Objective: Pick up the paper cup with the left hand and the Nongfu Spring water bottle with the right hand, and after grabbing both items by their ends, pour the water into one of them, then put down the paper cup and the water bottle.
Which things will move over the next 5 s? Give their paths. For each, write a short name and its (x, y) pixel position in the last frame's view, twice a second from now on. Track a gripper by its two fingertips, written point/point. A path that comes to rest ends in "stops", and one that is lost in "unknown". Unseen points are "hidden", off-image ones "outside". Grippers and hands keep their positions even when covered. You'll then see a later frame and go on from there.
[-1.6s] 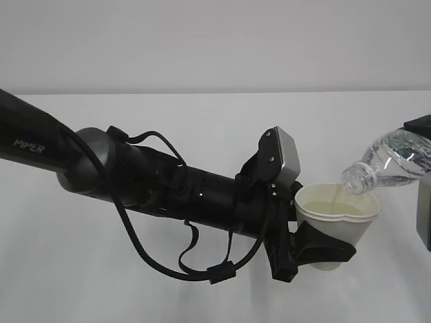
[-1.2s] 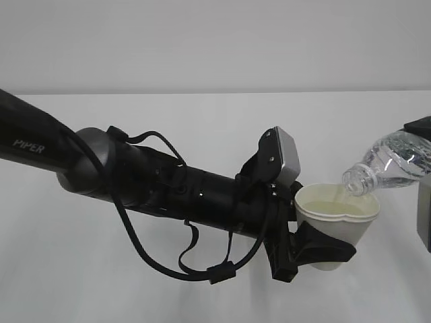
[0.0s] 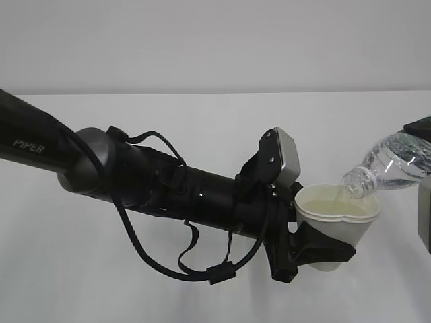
white paper cup: (336, 224) (336, 224) (336, 224) (336, 223) (333, 217) (324, 202) (315, 187) (310, 179) (309, 178) (296, 169) (291, 166)
clear water bottle with green label: (406, 159) (406, 159) (406, 159) (406, 157) (408, 149) (412, 132) (416, 116) (419, 102) (416, 100) (402, 113) (386, 142)
robot's left gripper: (344, 226)/(354, 252) (344, 226)/(354, 252) (344, 226)/(354, 252) (344, 224)/(354, 250) (344, 223)/(354, 248) (346, 208)/(358, 232) (328, 188)/(340, 209) (318, 181)/(331, 200) (318, 180)/(331, 199) (302, 170)/(314, 187) (299, 167)/(310, 185)
robot's right gripper: (410, 153)/(409, 127) (410, 153)/(409, 127) (410, 153)/(409, 127) (410, 153)/(411, 127) (407, 154)/(413, 127) (405, 154)/(415, 127) (408, 142)/(426, 118) (403, 118)/(428, 99) (393, 121)/(418, 109) (375, 124)/(398, 118) (361, 156)/(382, 151)

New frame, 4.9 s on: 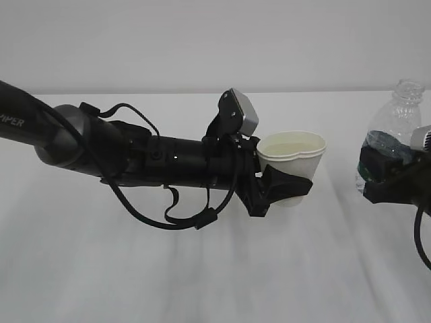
white paper cup: (291, 166) (291, 167) (291, 169) (290, 170) (290, 171) (291, 171) (291, 172) (291, 171) (277, 161) (251, 144) (224, 127)
clear water bottle with green label: (389, 142) (370, 145) (363, 140) (356, 138) (351, 139) stops
robot's left gripper: (299, 167)/(310, 185) (298, 167)/(310, 185) (298, 169)/(309, 188) (297, 171)/(308, 189) (297, 171)/(308, 190) (297, 171)/(308, 190) (297, 172)/(308, 191) (297, 172)/(308, 191) (295, 166)/(307, 184) (260, 144)/(272, 159) (232, 129)/(243, 140)
robot's right gripper: (364, 154)/(385, 149) (349, 157)/(367, 152) (341, 151)/(357, 146) (337, 147)/(352, 143) (333, 149)/(348, 145) (330, 149)/(351, 144) (326, 150)/(353, 143) (329, 154)/(359, 147) (347, 157)/(382, 148) (363, 163)/(401, 152) (362, 163)/(400, 152)

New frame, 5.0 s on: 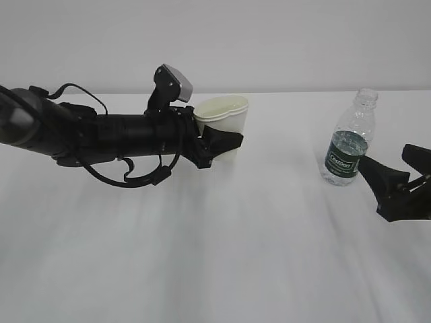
white paper cup: (222, 126) (209, 130) (201, 133) (156, 141) (129, 142) (117, 140) (112, 139) (111, 149) (109, 151) (107, 152) (106, 153)
robot's left gripper: (230, 127)/(241, 139) (216, 129)/(228, 141) (208, 133)/(221, 144) (164, 140)/(177, 147) (135, 141)/(150, 148) (124, 140)/(139, 147) (117, 137)/(134, 144) (116, 152)/(132, 157) (113, 150)/(129, 156) (111, 152)/(127, 158) (107, 151)/(131, 158)

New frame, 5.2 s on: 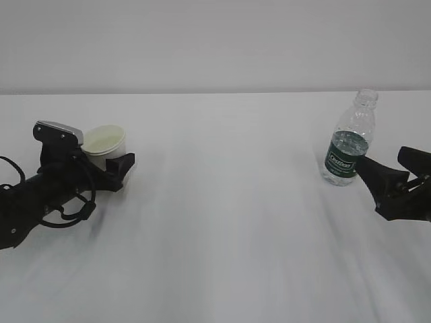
robot's left gripper: (104, 149)/(132, 158) (89, 159)/(120, 165) (89, 159)/(120, 165) (81, 167)/(114, 175) (68, 160)/(102, 165) (43, 143)/(80, 149) (4, 94)/(44, 97) outside outside outside outside
robot's right gripper: (359, 163)/(396, 154) (359, 163)/(396, 154) (359, 162)/(396, 155) (358, 162)/(394, 154) (373, 124)/(412, 115) (402, 104)/outside outside outside outside stops

